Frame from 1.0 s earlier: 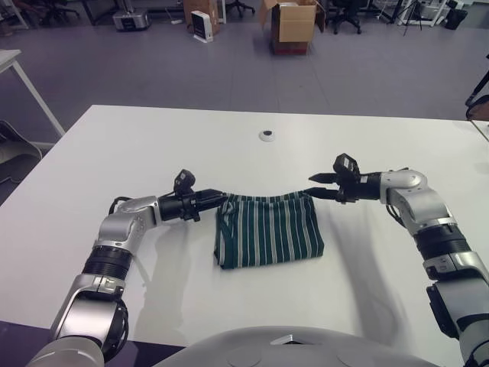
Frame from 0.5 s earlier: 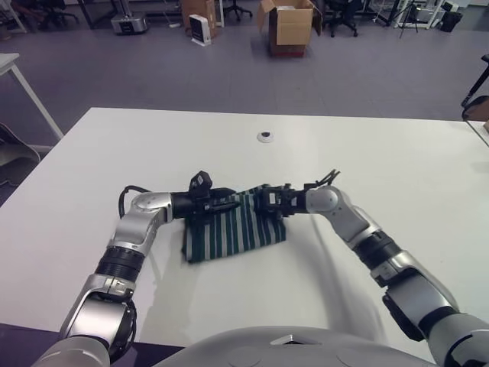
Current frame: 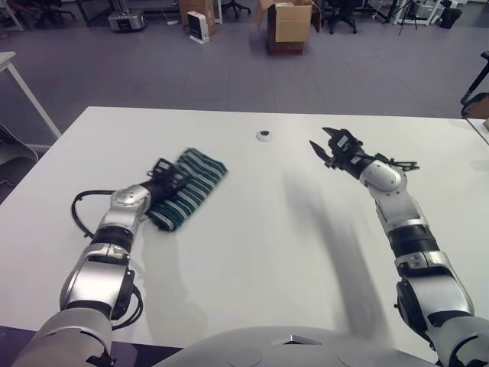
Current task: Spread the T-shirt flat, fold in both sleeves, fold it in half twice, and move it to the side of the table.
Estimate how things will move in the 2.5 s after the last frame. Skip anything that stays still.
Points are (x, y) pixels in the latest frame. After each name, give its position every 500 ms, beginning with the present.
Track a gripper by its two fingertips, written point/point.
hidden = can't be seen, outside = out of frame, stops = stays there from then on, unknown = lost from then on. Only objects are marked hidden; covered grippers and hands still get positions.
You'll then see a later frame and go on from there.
green striped T-shirt: (186, 190) (153, 183) stops
left gripper: (188, 173)/(191, 176) (163, 96)/(180, 99) (178, 135)/(193, 141) (166, 138)/(182, 142) (164, 139)/(182, 142) (151, 141)/(169, 142)
right gripper: (309, 140)/(322, 128) (395, 161)/(414, 165) (378, 161)/(397, 161) (378, 168)/(397, 169) (392, 167)/(409, 172) (393, 154)/(409, 160)

